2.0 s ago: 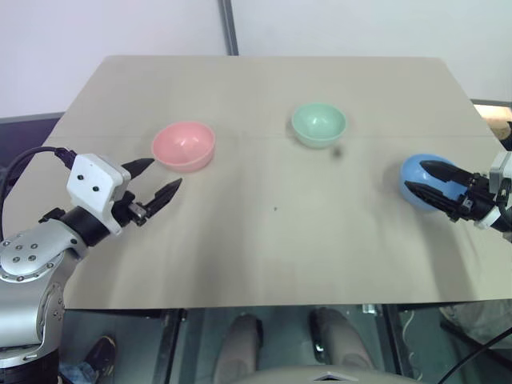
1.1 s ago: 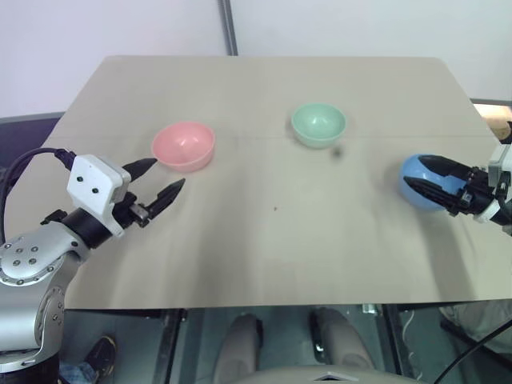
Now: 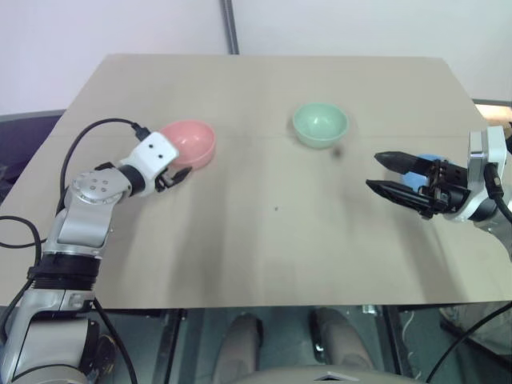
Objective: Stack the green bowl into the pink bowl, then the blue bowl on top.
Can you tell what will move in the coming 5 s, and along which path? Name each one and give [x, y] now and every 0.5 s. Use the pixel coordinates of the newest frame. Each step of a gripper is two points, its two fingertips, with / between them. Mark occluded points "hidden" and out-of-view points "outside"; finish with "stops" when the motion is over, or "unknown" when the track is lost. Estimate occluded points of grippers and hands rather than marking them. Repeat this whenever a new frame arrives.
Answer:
pink bowl: [185, 145] [177, 142] [222, 147] [282, 189] stops
green bowl: [319, 125] [319, 125] [319, 125] [319, 125] [319, 125] [319, 125] [319, 125] [319, 125] [319, 122] [319, 110] [305, 115]
left gripper: [170, 153]/[192, 167] [197, 161]/[202, 165] [235, 170]/[241, 174] [279, 214]/[281, 222] [284, 214]/[273, 242] [249, 150]/[259, 178] [166, 129]/[190, 147] [187, 151]/[207, 173] [205, 167]/[220, 193] [216, 173]/[230, 200] [216, 171]/[229, 198]
right gripper: [374, 155]/[366, 181] [376, 154]/[366, 179] [378, 154]/[368, 180] [375, 153]/[366, 178] [376, 151]/[366, 176] [377, 152]/[366, 177] [373, 145]/[360, 166] [338, 133]/[329, 156] [317, 129]/[312, 149] [317, 132]/[314, 139] [314, 142]/[312, 149]

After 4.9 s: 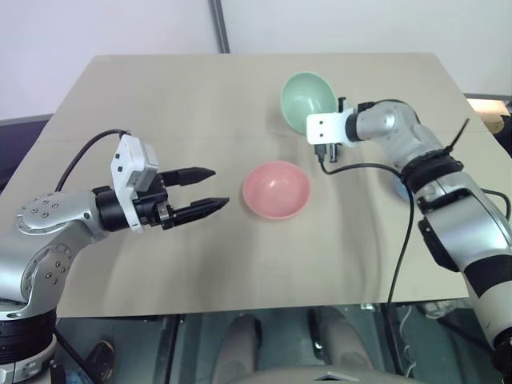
green bowl: [309, 104] [292, 158] [289, 185] [284, 180] [282, 186] stops
blue bowl: [432, 182] [432, 182] [432, 182] [432, 182] [432, 182] [432, 182] [432, 182] [432, 182] [436, 176] [343, 129] [312, 159]
left gripper: [216, 172]/[230, 199] [214, 169]/[228, 195] [202, 146]/[218, 173] [199, 148]/[215, 175] [197, 149]/[213, 175] [199, 150]/[214, 177] [220, 156]/[232, 185] [236, 152]/[244, 181] [236, 151]/[245, 179] [233, 153]/[242, 181] [231, 154]/[240, 182]
right gripper: [316, 130]/[313, 138] [306, 186]/[308, 194] [305, 212]/[308, 218] [296, 203]/[300, 212] [286, 192]/[296, 214] [300, 171]/[313, 213] [402, 158]/[389, 193] [422, 187]/[410, 213] [415, 194]/[411, 200] [336, 161]/[330, 166] [319, 165]/[317, 187]

